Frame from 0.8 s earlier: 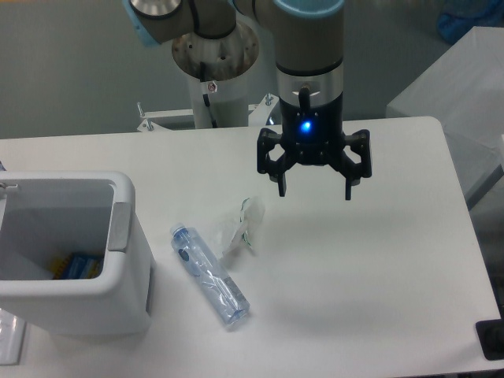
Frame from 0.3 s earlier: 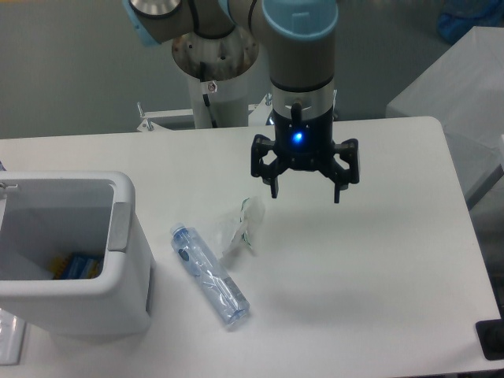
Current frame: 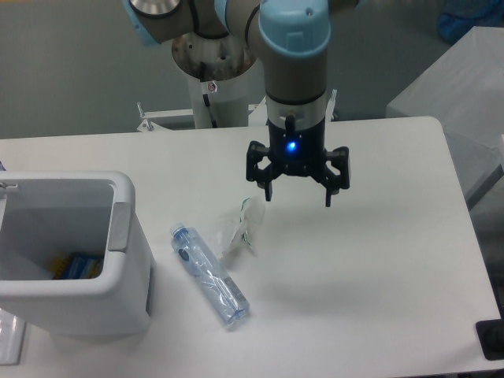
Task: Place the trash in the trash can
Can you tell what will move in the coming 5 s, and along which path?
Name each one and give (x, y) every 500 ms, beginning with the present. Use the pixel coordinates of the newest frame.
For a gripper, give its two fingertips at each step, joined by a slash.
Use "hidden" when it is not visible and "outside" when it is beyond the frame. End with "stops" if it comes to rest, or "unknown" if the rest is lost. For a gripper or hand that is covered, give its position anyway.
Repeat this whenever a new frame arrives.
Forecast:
crumpled clear plastic wrapper: (240, 228) (240, 228) (240, 228) (239, 230) (257, 239) (265, 238) (265, 239) (218, 222) (108, 207) (57, 220) (69, 243)
gripper: (326, 201)/(271, 197) (301, 215)/(255, 210) (267, 233)/(226, 222) (256, 244)/(220, 231) (239, 243)/(237, 242) (243, 242)/(243, 242) (255, 229)/(255, 229) (225, 207)/(225, 207) (82, 182)/(82, 182) (12, 201)/outside (53, 208)/outside

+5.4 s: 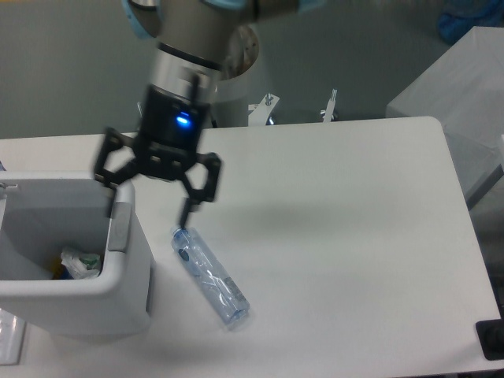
clear plastic bottle: (210, 276) (210, 276) (210, 276) (210, 276) (210, 276) (211, 273) (221, 272) (234, 275) (223, 272) (126, 245) (73, 232)
gripper: (177, 221)/(110, 210) (245, 254)/(194, 260) (262, 276)/(219, 290) (260, 291)/(221, 305) (256, 301)/(216, 316) (250, 304)/(218, 316) (245, 306)/(221, 315) (297, 313)/(266, 325) (281, 293)/(239, 300) (165, 247)/(112, 246) (72, 264)/(22, 257)

